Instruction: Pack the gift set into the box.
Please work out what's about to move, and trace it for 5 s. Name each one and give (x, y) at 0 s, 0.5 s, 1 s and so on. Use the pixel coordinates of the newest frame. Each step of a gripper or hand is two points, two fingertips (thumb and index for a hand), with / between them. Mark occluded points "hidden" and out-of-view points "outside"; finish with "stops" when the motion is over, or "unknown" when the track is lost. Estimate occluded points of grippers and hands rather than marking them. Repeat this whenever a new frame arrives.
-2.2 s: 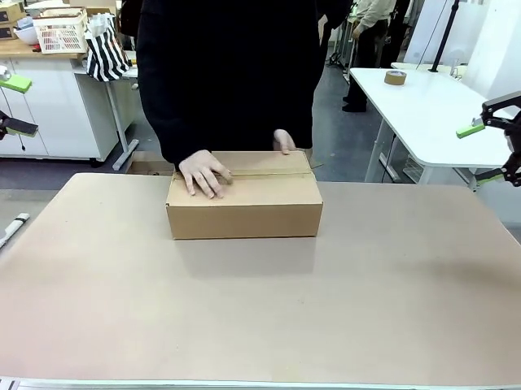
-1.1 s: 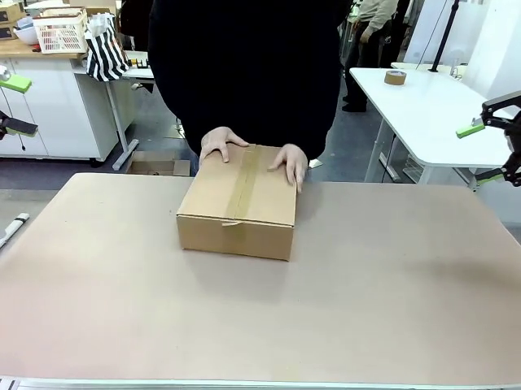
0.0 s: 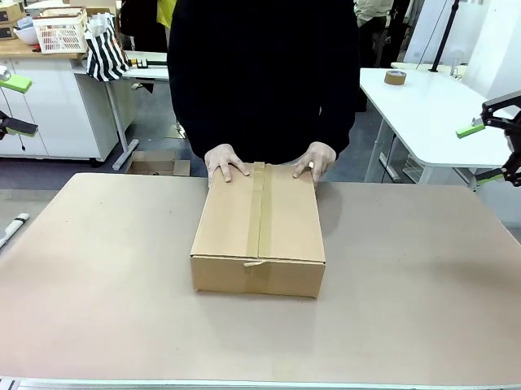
robot's left gripper: (27, 88)/(36, 129) (27, 88)/(36, 129) (28, 89)/(36, 129) (83, 138)/(92, 142) (133, 191)/(154, 163) (153, 198)/(175, 165) (204, 217)/(220, 182) (207, 223)/(221, 190) (218, 212)/(224, 180) (217, 229)/(223, 202) (218, 226)/(224, 201)
robot's right gripper: (475, 180)/(458, 137) (475, 180)/(458, 137) (472, 180)/(454, 137) (418, 167)/(405, 139) (421, 201)/(451, 203) (378, 184)/(404, 198) (287, 182)/(297, 217) (282, 192)/(284, 222) (291, 194)/(290, 220) (293, 205)/(292, 227) (292, 206)/(292, 230)

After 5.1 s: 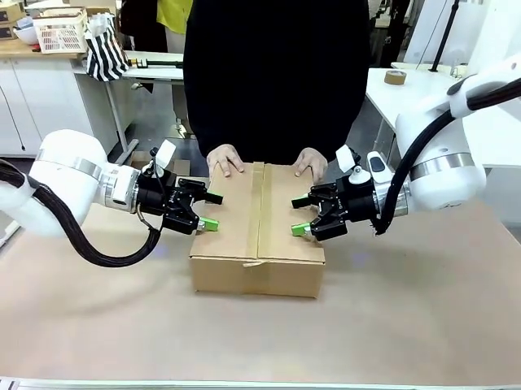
roll of brown packing tape: (396, 77) (396, 77) (396, 77) (396, 77) (406, 74) (389, 53) (330, 67) (298, 77) (285, 85) (280, 102) (280, 112)
hand on the left: (243, 171)/(227, 175) (243, 171)/(227, 175) outside (337, 158)/(333, 166) (332, 159)/(323, 167) (357, 68)/(367, 85) (312, 46)/(326, 64) (286, 48)/(294, 66) (283, 56)/(280, 76) (282, 75)/(278, 88) (282, 89)/(283, 96)
hand on the right: (296, 175)/(315, 183) (296, 175)/(315, 183) (320, 144)/(329, 152) (366, 96)/(373, 96) (402, 71)/(414, 69) (387, 45)/(398, 55) (331, 51)/(329, 66) (304, 66)/(299, 77) (305, 86)/(303, 107) (295, 95)/(296, 115) (280, 93)/(286, 105)

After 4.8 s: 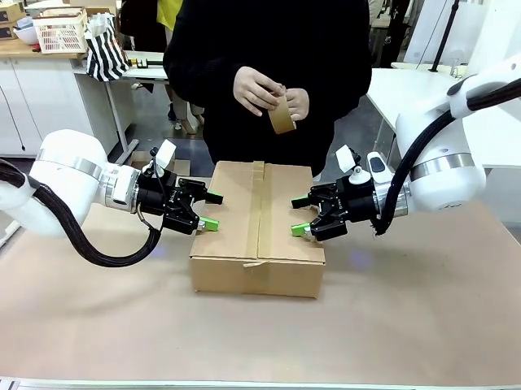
roll of brown packing tape: (281, 112) (278, 112) (276, 113) (274, 113) (272, 112) (269, 120) (263, 140) (264, 149) (263, 151) (268, 141) (267, 144)
hand on the left: (283, 87)/(284, 93) (279, 91)/(281, 99) (275, 96)/(278, 104) (270, 100)/(274, 109) (270, 100)/(273, 108) (267, 141)/(267, 149) (257, 241)/(254, 253) (260, 278)/(257, 289) (258, 284)/(243, 314) (265, 154)/(273, 174) (272, 139)/(274, 164)
hand on the right: (282, 93)/(287, 105) (277, 92)/(285, 105) (271, 90)/(283, 106) (265, 88)/(281, 106) (264, 87)/(279, 105) (262, 98)/(269, 110) (260, 128)/(246, 123) (261, 142)/(247, 135) (258, 144)/(251, 138) (261, 124)/(252, 124) (261, 129)/(259, 135)

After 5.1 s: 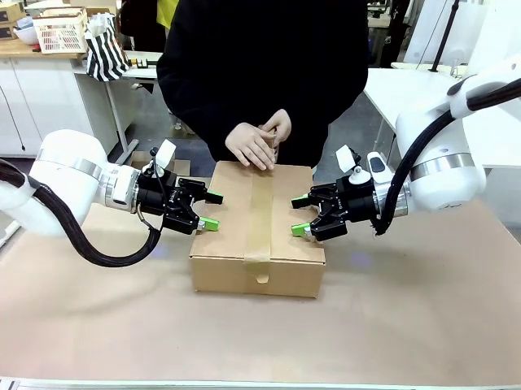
roll of brown packing tape: (267, 145) (282, 148) (288, 151) (320, 157) (348, 163) (344, 164) (347, 166) hidden hidden hidden hidden
hand on the left: (274, 136)/(274, 163) (263, 147)/(269, 160) (261, 151)/(267, 162) (260, 158)/(267, 169) (264, 151)/(272, 159) (268, 135)/(275, 138) outside outside outside outside outside
hand on the right: (261, 130)/(260, 137) (270, 134)/(286, 147) (275, 138)/(292, 150) (313, 146)/(324, 158) (344, 155)/(352, 165) (338, 156)/(348, 167) (342, 158)/(350, 168) outside outside outside outside
robot's left gripper: (218, 226)/(224, 200) (218, 226)/(224, 200) (218, 226)/(224, 200) (218, 226)/(224, 200) (218, 226)/(224, 201) (218, 226)/(224, 200) (218, 226)/(224, 200) (218, 226)/(224, 200) (218, 186)/(222, 178) (191, 157)/(188, 178) (191, 157)/(188, 179)
robot's right gripper: (292, 207)/(291, 230) (292, 207)/(291, 230) (292, 207)/(291, 230) (292, 207)/(291, 230) (292, 207)/(291, 230) (292, 207)/(291, 230) (292, 207)/(291, 230) (292, 207)/(291, 230) (295, 205)/(292, 219) stops

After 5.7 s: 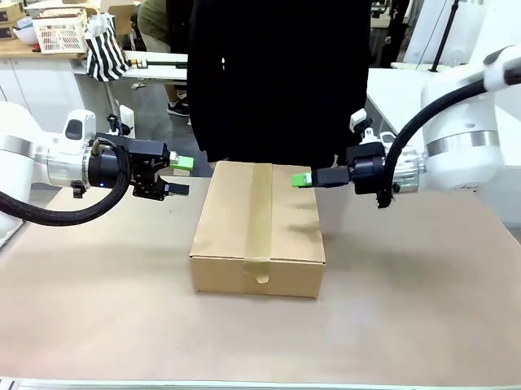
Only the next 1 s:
robot's left gripper: (193, 166)/(190, 189) (168, 151)/(175, 184) (128, 139)/(143, 180)
robot's right gripper: (297, 185)/(291, 180) (346, 181)/(352, 153) (402, 165)/(417, 136)

